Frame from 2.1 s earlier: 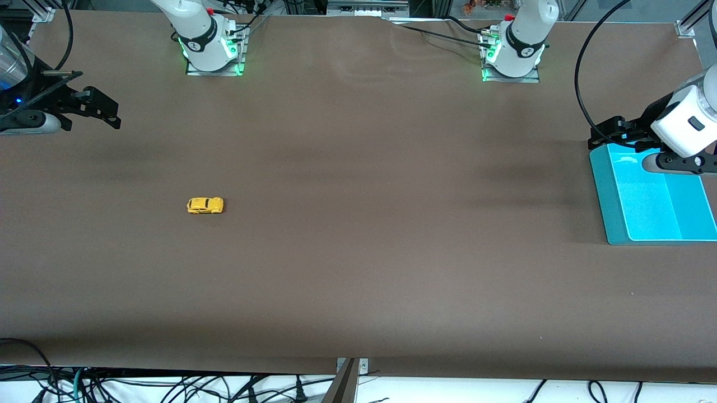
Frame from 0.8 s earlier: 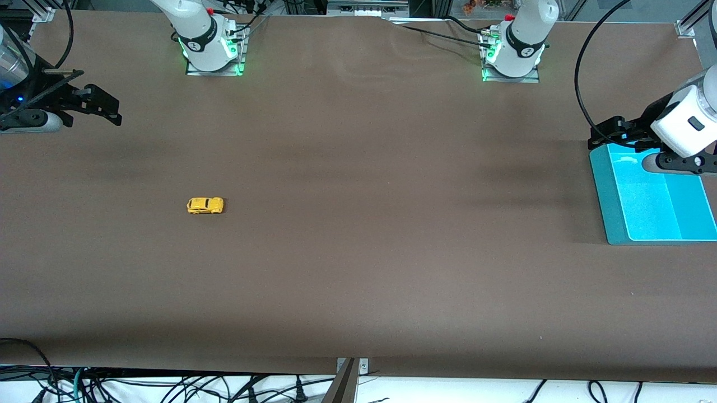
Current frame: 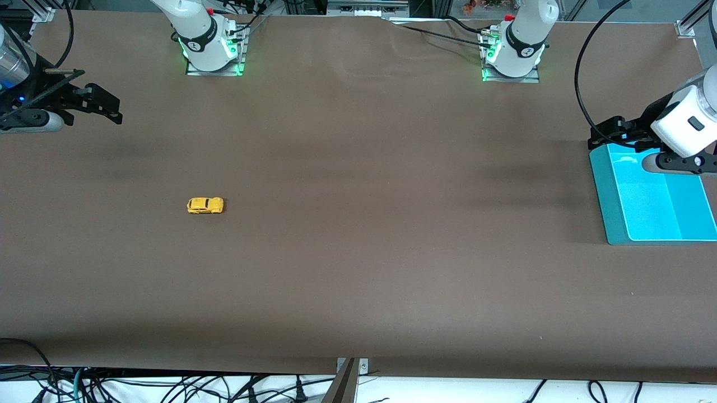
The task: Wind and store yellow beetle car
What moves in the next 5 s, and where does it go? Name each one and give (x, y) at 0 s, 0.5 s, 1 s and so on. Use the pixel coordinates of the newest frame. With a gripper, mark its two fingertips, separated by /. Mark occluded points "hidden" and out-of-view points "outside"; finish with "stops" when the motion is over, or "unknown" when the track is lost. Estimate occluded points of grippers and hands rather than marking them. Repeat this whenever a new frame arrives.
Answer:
robot's right gripper: (75, 121)/(118, 120) (75, 121)/(118, 119) (77, 121)/(120, 120) (81, 123)/(123, 121) (81, 124)/(124, 122) (74, 125)/(117, 122) (76, 127)/(119, 123) (76, 133)/(119, 130) (93, 149)/(132, 135) (139, 199)/(165, 172) (175, 206)/(187, 176)

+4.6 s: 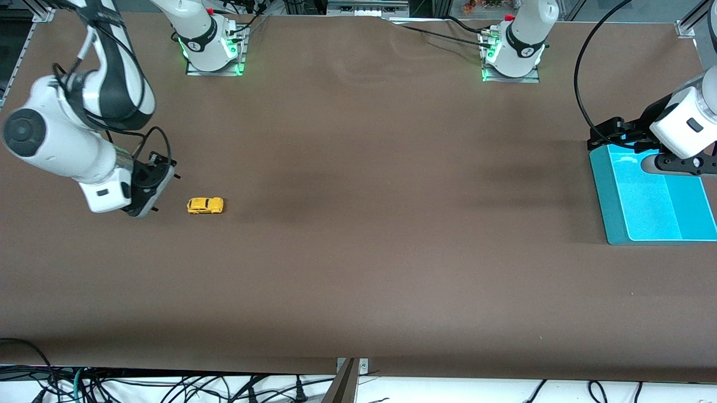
yellow toy beetle car: (205, 206) (205, 206) (205, 206) (205, 206) (205, 206) (205, 206) (193, 206) (157, 203) (168, 200) (190, 198) (276, 194)
robot's right gripper: (154, 206)/(175, 177) (182, 205)/(191, 176) (195, 214)/(200, 186) (201, 217)/(204, 194) (203, 212)/(204, 200) (203, 212)/(205, 200) (194, 212)/(195, 199) (153, 209)/(154, 197) (136, 205)/(138, 191) (144, 217)/(146, 190) (144, 227)/(148, 198)

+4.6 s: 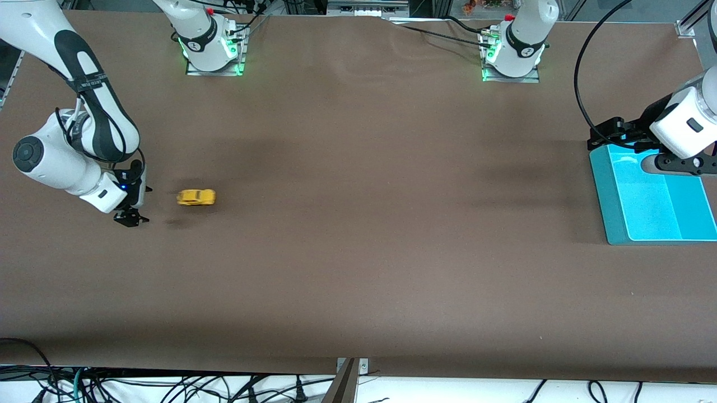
yellow toy beetle car: (196, 197) (308, 193) (421, 188) (533, 184) (557, 183) (565, 182) stops
robot's left gripper: (591, 145)/(633, 148) (590, 146)/(632, 149) (587, 148)/(628, 152) (579, 145)/(617, 161) (560, 149)/(583, 178) (572, 164)/(584, 195) (567, 170)/(576, 198) stops
robot's right gripper: (146, 219)/(149, 192) (141, 227)/(146, 198) (113, 209)/(133, 177) (93, 177)/(134, 160) (82, 148)/(124, 145) stops

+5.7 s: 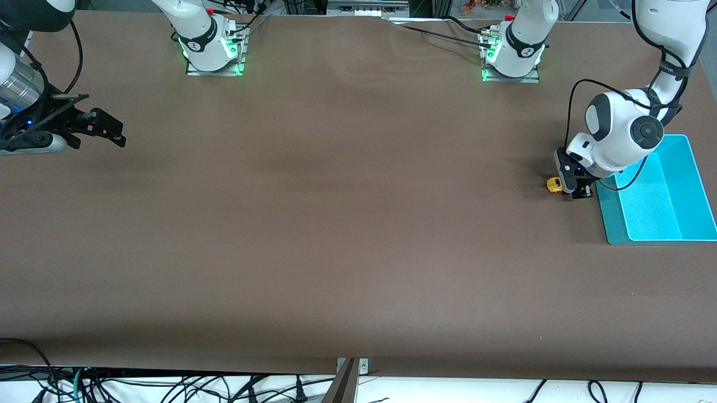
yellow toy beetle car: (565, 185) (568, 188) (589, 188) (620, 189) (638, 191) (633, 195) (628, 199) stops
robot's left gripper: (561, 176)/(566, 194) (563, 180)/(567, 193) (591, 180)/(594, 195) (650, 176)/(653, 191) (630, 189)/(631, 203) (623, 193)/(624, 207) (643, 181)/(651, 211) (632, 165)/(653, 197) (590, 164)/(628, 181) (588, 140)/(630, 148) (589, 141)/(631, 147)

